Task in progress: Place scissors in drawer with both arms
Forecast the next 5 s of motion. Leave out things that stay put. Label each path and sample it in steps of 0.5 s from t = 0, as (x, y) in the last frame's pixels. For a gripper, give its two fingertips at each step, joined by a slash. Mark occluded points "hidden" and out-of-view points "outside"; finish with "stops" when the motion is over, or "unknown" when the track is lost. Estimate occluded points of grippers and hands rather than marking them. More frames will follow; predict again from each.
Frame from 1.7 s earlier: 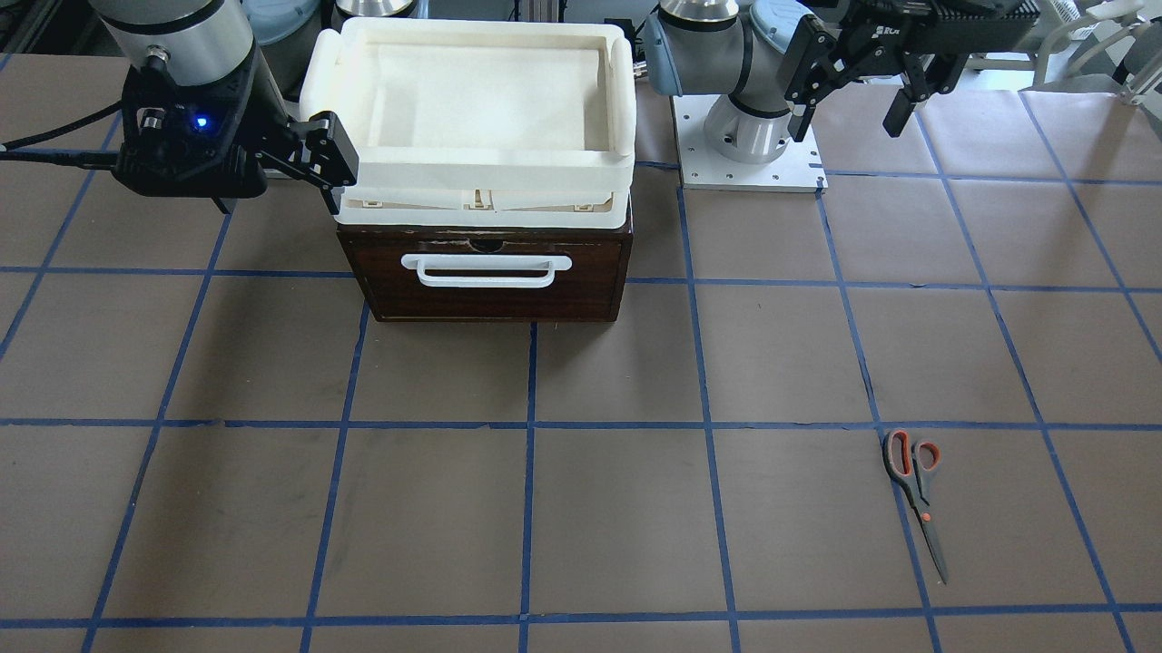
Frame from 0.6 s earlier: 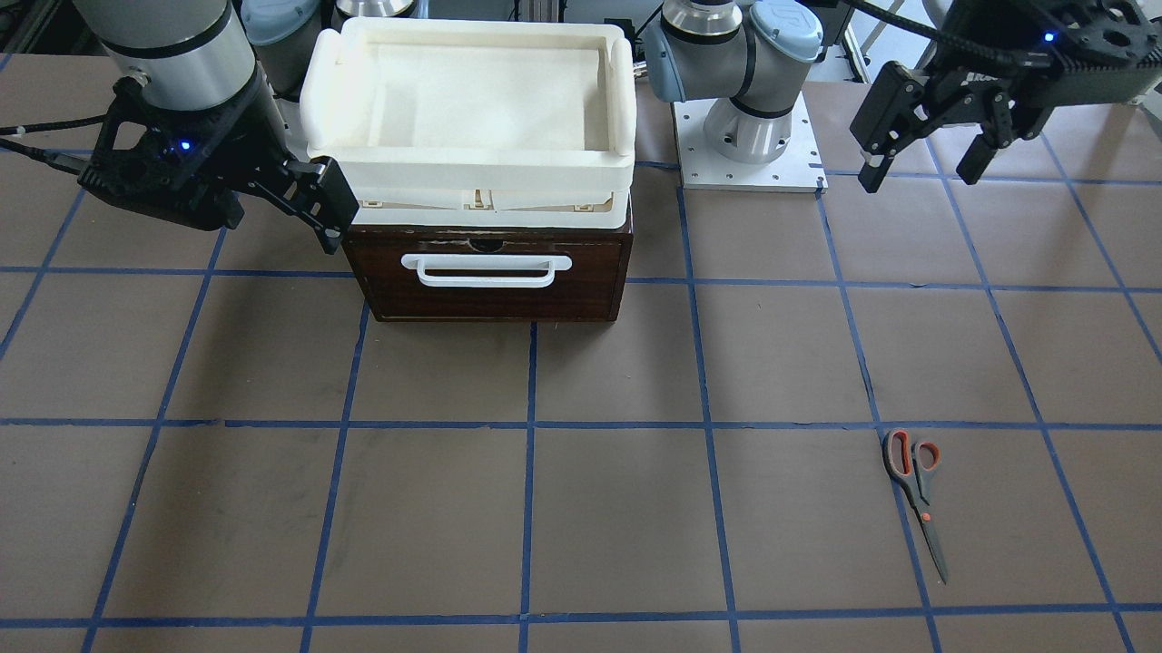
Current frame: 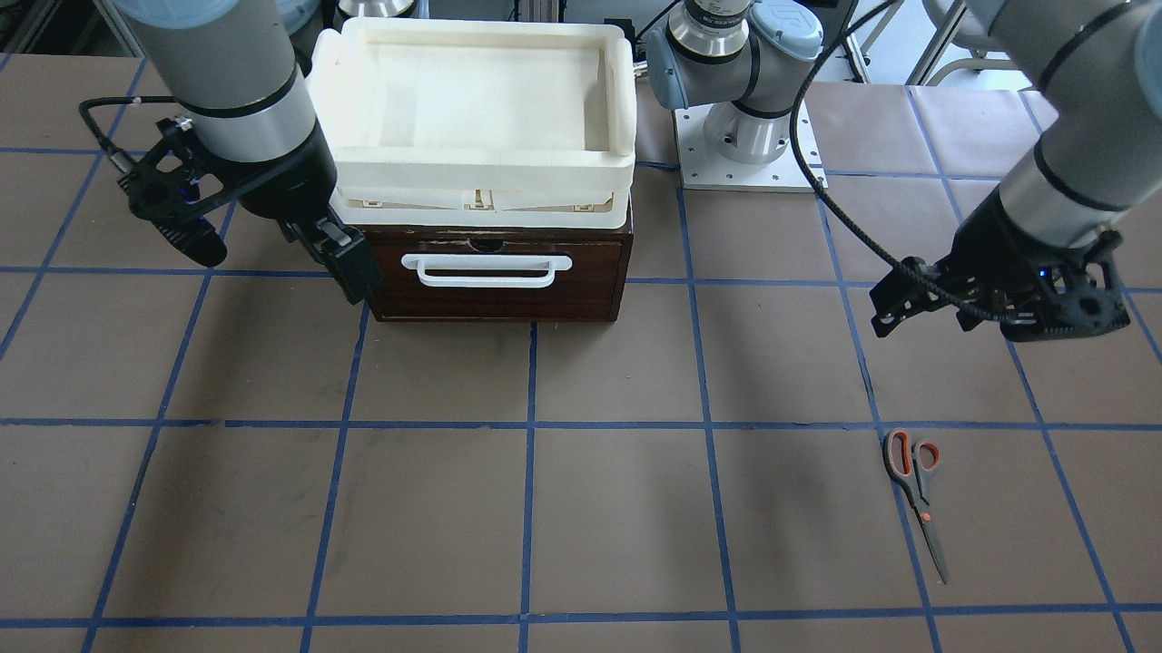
robot's left gripper: (954, 324)/(878, 331) (947, 401)/(878, 404) (956, 457)/(891, 460) (942, 474)/(881, 477) (952, 494)/(890, 497) (948, 503)/(892, 505) (942, 505)/(890, 506) (944, 505)/(893, 506) (942, 506)/(895, 507) (931, 507)/(901, 508) (929, 507)/(904, 507)
robot's right gripper: (355, 305)/(296, 248) (438, 335)/(398, 270) (481, 356)/(454, 288) (496, 368)/(478, 299) (501, 364)/(485, 294) (495, 353)/(480, 285) (493, 351)/(479, 283) (495, 346)/(481, 279) (494, 344)/(480, 276) (496, 350)/(481, 282) (498, 357)/(483, 289)

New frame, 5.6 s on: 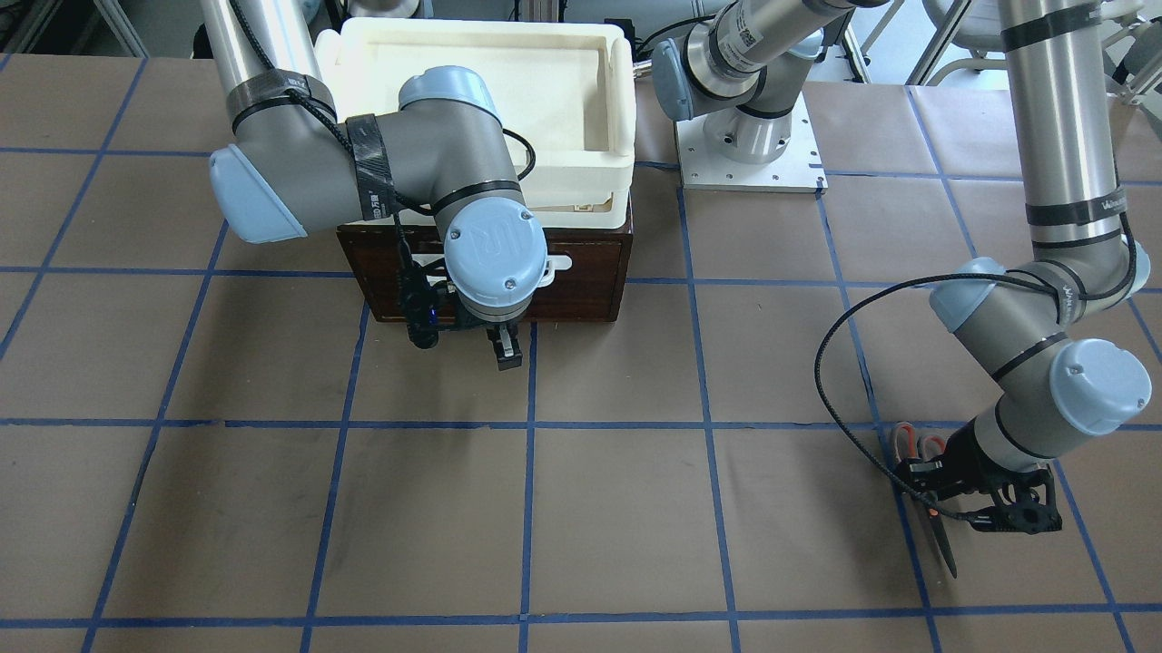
orange-handled scissors: (926, 484) (938, 441) (939, 393) (915, 333) (864, 299) (796, 280) (771, 271) (769, 266) stops
wooden drawer with white handle: (485, 265) (485, 265) (485, 266) (485, 270) (485, 276) (485, 282) (484, 290) (482, 297) (481, 304) (479, 310) (477, 316)
robot's left gripper: (933, 502)/(908, 503) (941, 471)/(915, 472) (955, 407)/(927, 407) (945, 350)/(912, 350) (860, 311)/(826, 312) (792, 292)/(757, 293) (783, 288)/(749, 289) (783, 282)/(748, 282) stops
robot's right gripper: (497, 357)/(482, 290) (496, 356)/(481, 290) (500, 366)/(482, 301) (505, 379)/(482, 315) (506, 386)/(481, 322) (509, 406)/(482, 342) (512, 424)/(483, 359) (508, 439)/(478, 373) (510, 451)/(478, 385) (510, 465)/(478, 399) (506, 476)/(472, 409)

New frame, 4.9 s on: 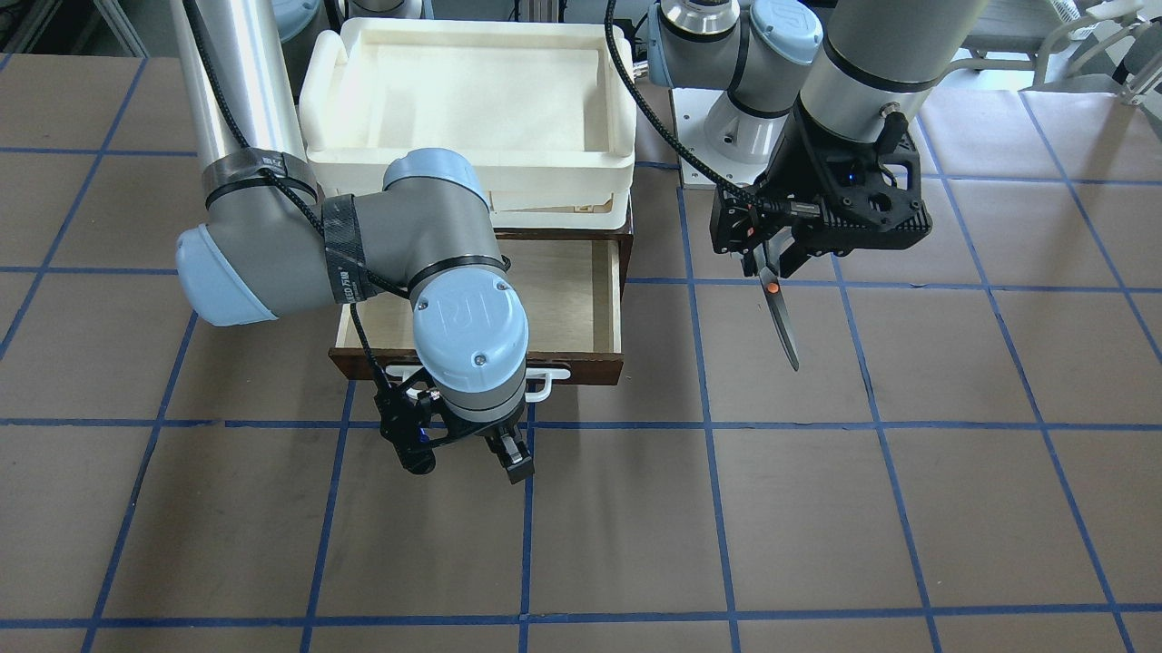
orange-handled scissors: (766, 261) (766, 261) (766, 260) (764, 257) (763, 256) (762, 257) (760, 260) (754, 262) (747, 264) (718, 263) (665, 263)
robot's left gripper: (778, 278)/(743, 277) (779, 277)/(743, 277) (777, 277)/(742, 276) (774, 274)/(738, 273) (773, 273)/(738, 272) (767, 275)/(731, 269) (774, 278)/(739, 263) (761, 284)/(737, 259) (746, 287)/(733, 259) (705, 286)/(697, 258) (617, 286)/(615, 258)
robot's right gripper: (506, 474)/(473, 408) (507, 482)/(473, 415) (507, 481)/(471, 414) (500, 450)/(458, 384) (445, 396)/(365, 357) (352, 342)/(245, 334) (309, 332)/(196, 331) (307, 323)/(193, 321) (307, 308)/(192, 307) (312, 289)/(200, 288) (322, 277)/(212, 278)

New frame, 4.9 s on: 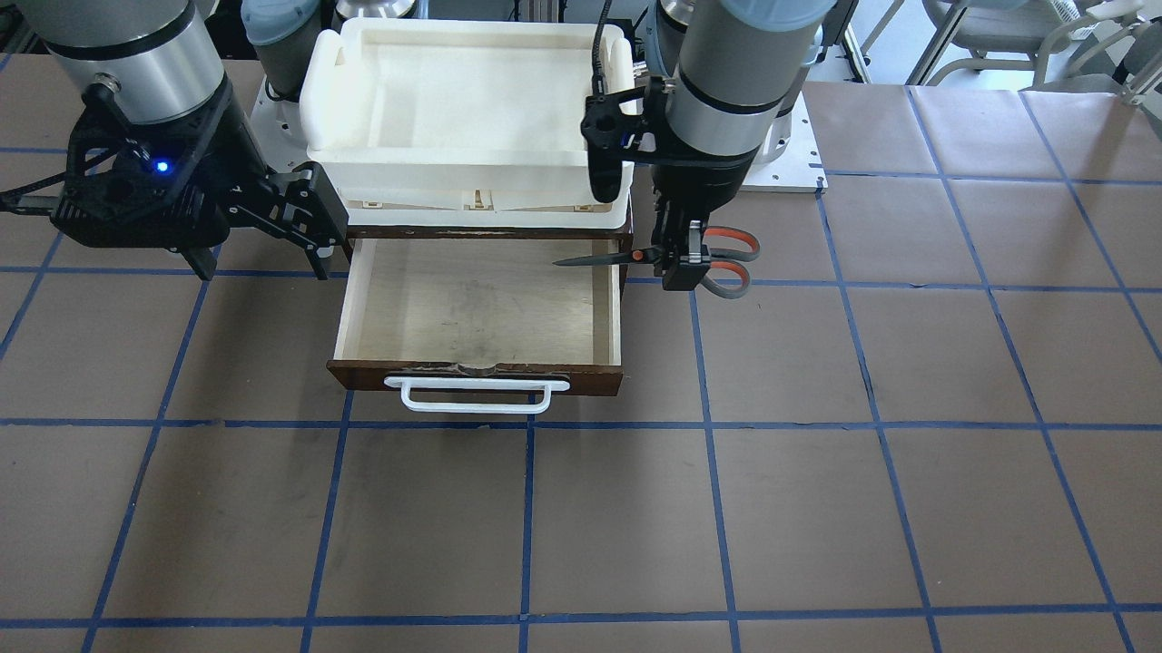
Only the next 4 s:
orange-handled scissors: (677, 259) (584, 283) (512, 298) (488, 295) (479, 300) (479, 311) stops
robot's left gripper: (628, 285)/(625, 256) (546, 308)/(546, 279) (493, 324)/(495, 297) (463, 318)/(465, 291) (459, 317)/(462, 288) (456, 327)/(462, 265) (505, 341)/(503, 272) (638, 342)/(596, 274) (783, 279)/(689, 244)

